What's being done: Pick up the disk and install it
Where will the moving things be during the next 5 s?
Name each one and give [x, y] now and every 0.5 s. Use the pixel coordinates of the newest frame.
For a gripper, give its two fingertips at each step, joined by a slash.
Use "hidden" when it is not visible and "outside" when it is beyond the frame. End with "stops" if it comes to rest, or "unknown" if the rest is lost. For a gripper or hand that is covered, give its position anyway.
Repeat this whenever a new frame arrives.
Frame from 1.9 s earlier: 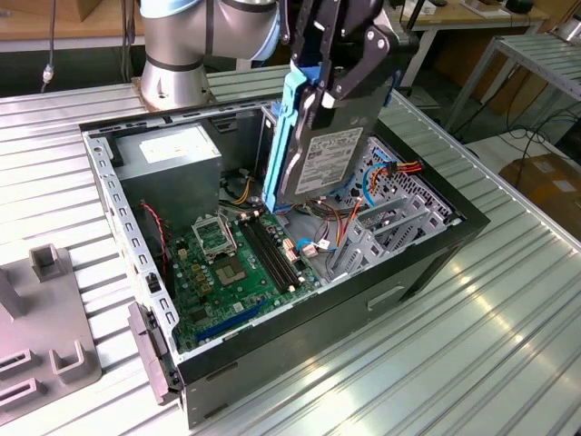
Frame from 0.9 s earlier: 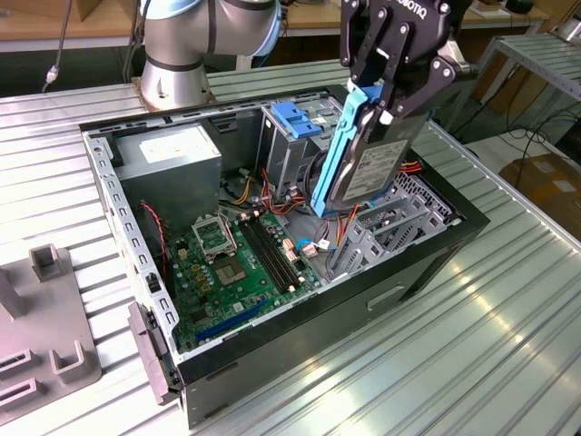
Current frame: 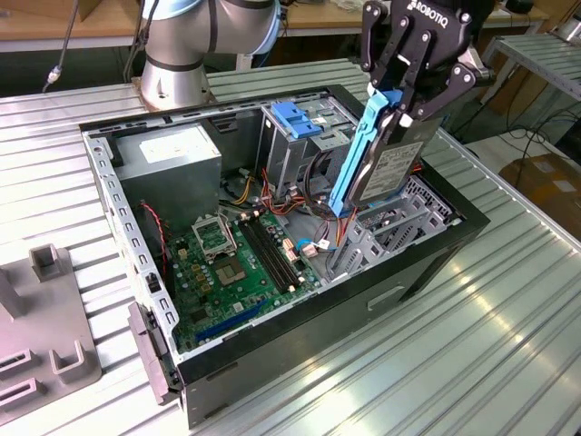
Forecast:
hard disk in blue caddy: [389, 150] [397, 152] [406, 154] [415, 156] [418, 158] [418, 160] [418, 162] [416, 164] [416, 165] stops
gripper: [377, 122]/[394, 138] [386, 124]/[403, 140] [397, 126]/[414, 142] [405, 129]/[422, 144] [409, 128]/[427, 144] [410, 131]/[427, 147] [409, 134]/[425, 149] [408, 136]/[425, 151] [407, 137]/[424, 152] stops

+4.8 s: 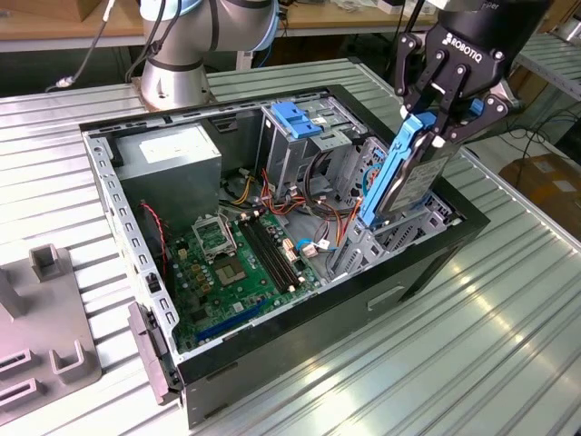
hard disk in blue caddy: [415, 168] [414, 170] [412, 172] [411, 174] [409, 176] [409, 176] [409, 177] [409, 178] [407, 181] [405, 184] [404, 187]
gripper: [407, 140]/[424, 155] [407, 142]/[423, 157] [405, 144]/[421, 160] [403, 148]/[419, 163] [402, 150]/[418, 166] [402, 150]/[418, 166] [402, 151]/[418, 166] [401, 152]/[417, 167] [399, 156]/[415, 171] [397, 159]/[413, 174] [396, 162]/[411, 177]

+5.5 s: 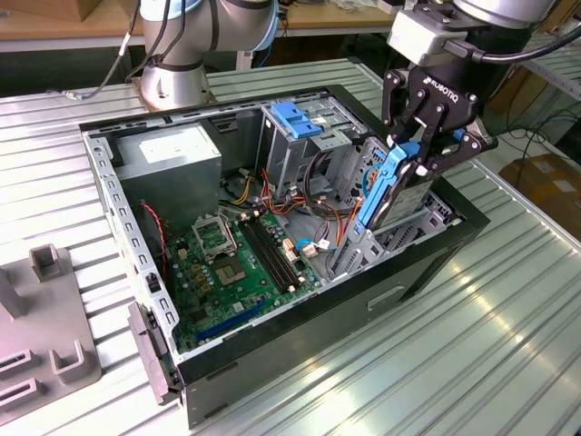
hard disk in blue caddy: [402, 190] [400, 192] [399, 194] [397, 197] [396, 200] [394, 203] [391, 207] [388, 211] [386, 215] [384, 218] [382, 222]
gripper: [394, 165]/[410, 180] [393, 168]/[408, 183] [391, 171]/[406, 186] [389, 175]/[404, 189] [388, 177]/[402, 192] [386, 181]/[400, 196] [384, 185]/[398, 200] [382, 190]/[395, 204] [379, 195]/[392, 209] [376, 199]/[390, 214] [374, 204]/[386, 219]

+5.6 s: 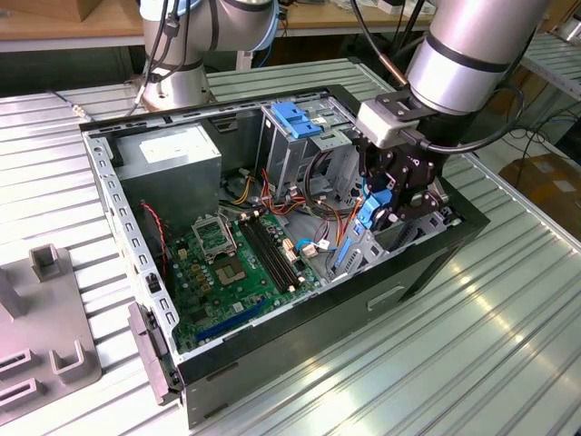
gripper: [371, 209]/[384, 224] [371, 209]/[384, 224] [370, 207]/[385, 226] [370, 207]/[385, 226] [373, 206]/[385, 219] [376, 202]/[387, 214] [381, 207]/[382, 208] [390, 205]/[390, 205] stops

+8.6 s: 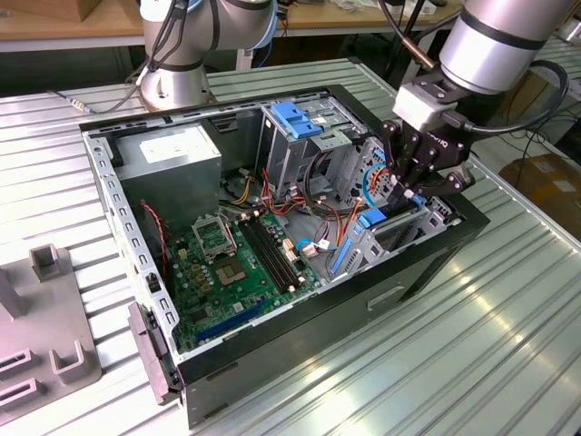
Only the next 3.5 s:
gripper: [398, 199]/[398, 199] [400, 198]/[400, 198] [403, 195]/[403, 195] [408, 189]/[408, 189] [416, 185]/[416, 185] [419, 183]/[419, 183] [420, 183]/[420, 183] [425, 180]/[426, 180]

